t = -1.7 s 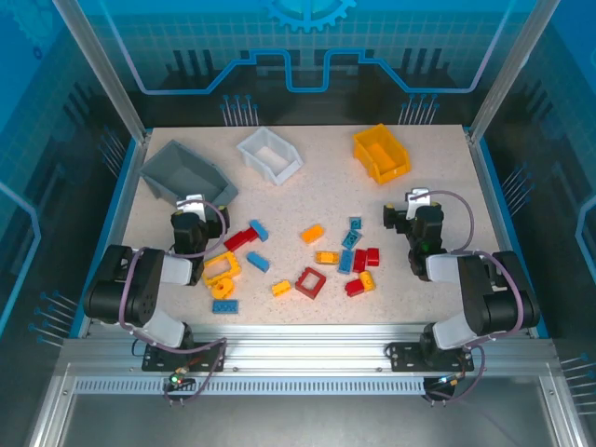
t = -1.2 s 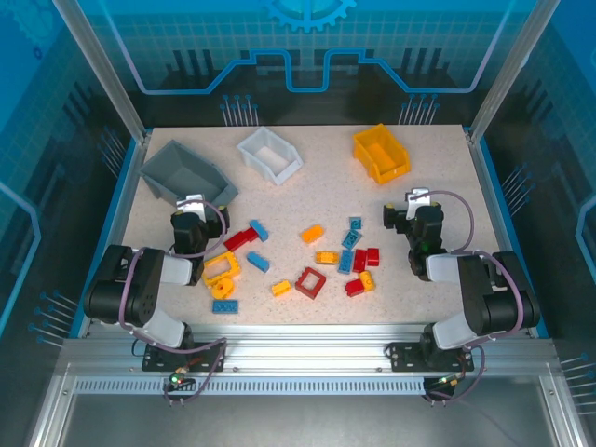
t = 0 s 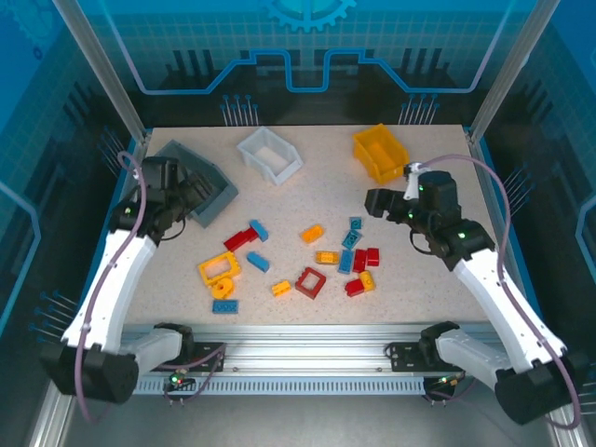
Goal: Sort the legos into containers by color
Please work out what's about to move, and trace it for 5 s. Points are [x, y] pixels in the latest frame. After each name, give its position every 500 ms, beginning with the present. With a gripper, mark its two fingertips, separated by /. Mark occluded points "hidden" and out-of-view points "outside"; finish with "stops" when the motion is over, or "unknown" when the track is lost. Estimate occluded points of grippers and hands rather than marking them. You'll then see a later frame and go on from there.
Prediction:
gray bin: [188, 181] [190, 181] [193, 181] [216, 170] [251, 164] [263, 164] [268, 165] stops
white bin: [270, 156] [270, 156] [270, 156] [272, 156] [305, 162] [318, 167] [323, 171] [325, 177] [321, 183] stops
robot's left gripper: [176, 204]/[201, 186] [192, 170]/[208, 156] [208, 165]/[213, 162] [236, 159]/[237, 159] [270, 161]/[271, 161] [288, 172]/[288, 172] [282, 171]/[283, 171] [264, 156]/[270, 154] [286, 192]/[297, 189] [322, 225]/[334, 224] [315, 228]/[327, 227]
robot's right gripper: [372, 194]/[400, 197] [345, 182]/[370, 182] [339, 180]/[363, 179] [343, 178]/[367, 178] [346, 175]/[369, 175] [336, 165]/[353, 165] [342, 171]/[349, 171] [341, 189]/[346, 189] [344, 174]/[362, 175] [358, 149]/[374, 148] [363, 161]/[369, 161]

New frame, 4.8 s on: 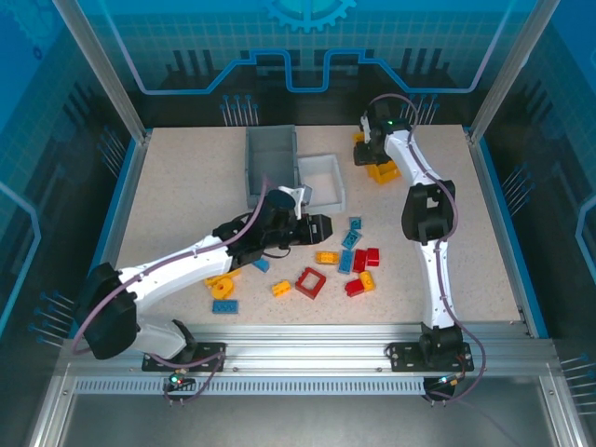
yellow bin: [378, 155] [371, 166] [363, 178] [359, 184] stops
red square lego frame: [310, 282] [310, 282] [310, 282] [310, 282] [310, 282] [310, 282] [310, 282] [307, 269] [285, 214] [268, 169] [271, 177]
robot's left gripper: [320, 227]/[332, 226] [305, 229]/[318, 228] [287, 236]/[299, 235] [274, 242]/[287, 241] [256, 244]/[271, 242] [282, 264]/[295, 265] [299, 274]/[312, 278] [303, 273]/[307, 275] [266, 205]/[269, 205] [259, 168]/[261, 168] [258, 177]/[265, 177]
robot's right gripper: [359, 161]/[372, 160] [362, 174]/[366, 174] [339, 184]/[344, 185] [338, 184]/[353, 186] [350, 174]/[368, 176] [350, 273]/[368, 269] [346, 281]/[364, 278] [346, 280]/[364, 277] [323, 261]/[340, 255] [305, 215]/[323, 212] [304, 218]/[322, 215]

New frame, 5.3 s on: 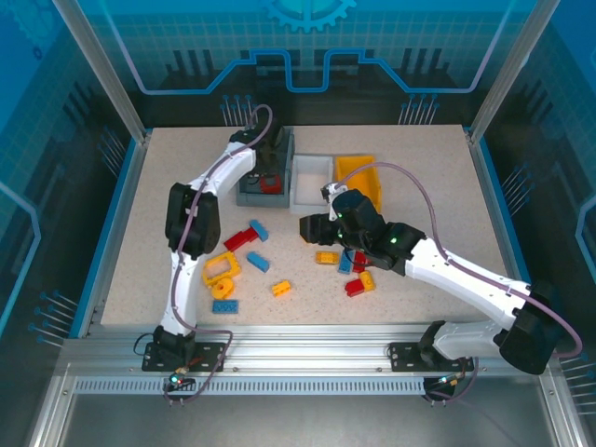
yellow rectangular lego frame: [219, 268] [219, 268] [219, 268] [219, 268] [220, 268] [222, 267] [225, 262] [263, 208] [300, 183] [306, 183] [306, 182]
robot's left gripper: [257, 173]/[265, 172] [214, 189]/[227, 185] [180, 262]/[193, 255] [180, 265]/[192, 258] [181, 265]/[193, 258] [182, 265]/[194, 257] [187, 264]/[200, 256] [214, 248]/[226, 242] [267, 232]/[278, 229] [281, 225]/[292, 223] [279, 227]/[290, 225]
robot's right gripper: [303, 222]/[321, 219] [250, 255]/[264, 246] [227, 263]/[241, 256] [224, 258]/[234, 253] [225, 258]/[236, 252] [230, 258]/[238, 253] [234, 254]/[239, 251] [267, 196]/[272, 194] [312, 166]/[315, 163] stops

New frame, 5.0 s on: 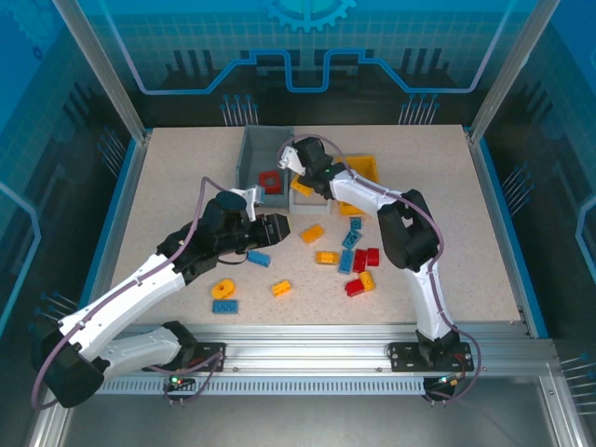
blue stepped lego brick: [351, 239] [351, 239] [351, 239] [351, 239] [351, 239] [351, 239] [351, 239] [351, 239] hidden [352, 183] [352, 178]
robot's left gripper: [279, 227]/[289, 225] [278, 227]/[289, 225] [280, 230]/[290, 227] [280, 232]/[291, 229] [288, 239]/[300, 237] [314, 255]/[328, 259] [316, 255]/[331, 260] [315, 254]/[330, 259] [318, 236]/[335, 241] [324, 217]/[341, 220] [298, 220]/[316, 221]
robot's right gripper: [311, 165]/[313, 161] [311, 159]/[313, 156] [312, 164]/[314, 159] [312, 173]/[315, 162] [319, 146]/[333, 134] [341, 221]/[365, 229] [344, 228]/[363, 240] [347, 236]/[358, 242] [358, 209]/[367, 214] [352, 177]/[362, 179] [352, 173]/[369, 177]

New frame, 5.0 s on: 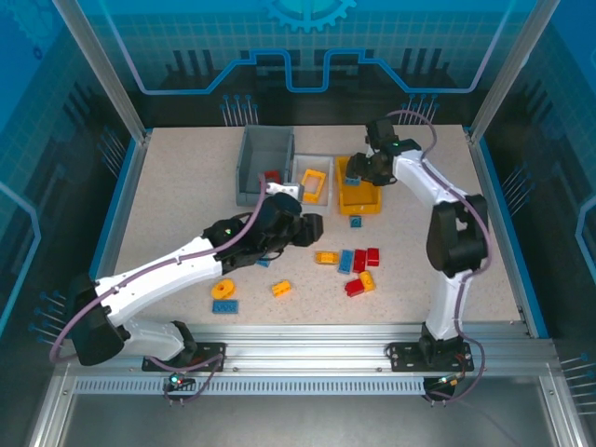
long red lego brick: hidden [236, 241] [237, 243] [242, 225] [247, 207] [260, 183] [254, 183] hidden [253, 181] stops
robot's left gripper: [299, 221]/[318, 221] [219, 232]/[242, 226] [220, 243]/[246, 245] [227, 242]/[244, 245] [227, 235]/[238, 235] [251, 177]/[263, 177] [248, 182]/[264, 182] [252, 175]/[272, 175] [304, 255]/[324, 259] [308, 250]/[328, 253] [308, 250]/[328, 253]
robot's right gripper: [351, 173]/[368, 177] [299, 243]/[317, 235] [286, 253]/[305, 245] [286, 252]/[304, 246] [290, 243]/[308, 236] [302, 195]/[322, 192] [303, 195]/[323, 193] [324, 210]/[345, 211] [346, 230]/[369, 230] [349, 226]/[364, 226] [352, 227]/[361, 227]

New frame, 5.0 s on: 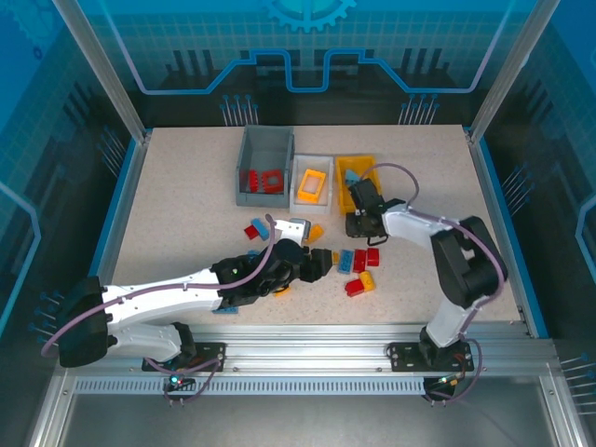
yellow lego brick: [312, 233] [312, 233] [312, 233] [312, 233] hidden hidden hidden [310, 186] stops
robot's left gripper: [308, 250]/[328, 253] [317, 231]/[339, 235] [297, 229]/[321, 232] [297, 220]/[317, 230] [304, 228]/[319, 239] [308, 225]/[316, 230] [313, 159]/[321, 161] [301, 174]/[316, 178] [293, 155]/[312, 157] [279, 224]/[298, 224] [240, 246]/[259, 241]
robot's right gripper: [353, 227]/[361, 227] [352, 189]/[361, 190] [352, 192]/[367, 193] [349, 232]/[368, 230] [356, 245]/[376, 243] [351, 244]/[370, 243] [334, 201]/[352, 200] [332, 196]/[351, 196] [345, 208]/[364, 209] [359, 230]/[379, 232] [324, 249]/[344, 243]

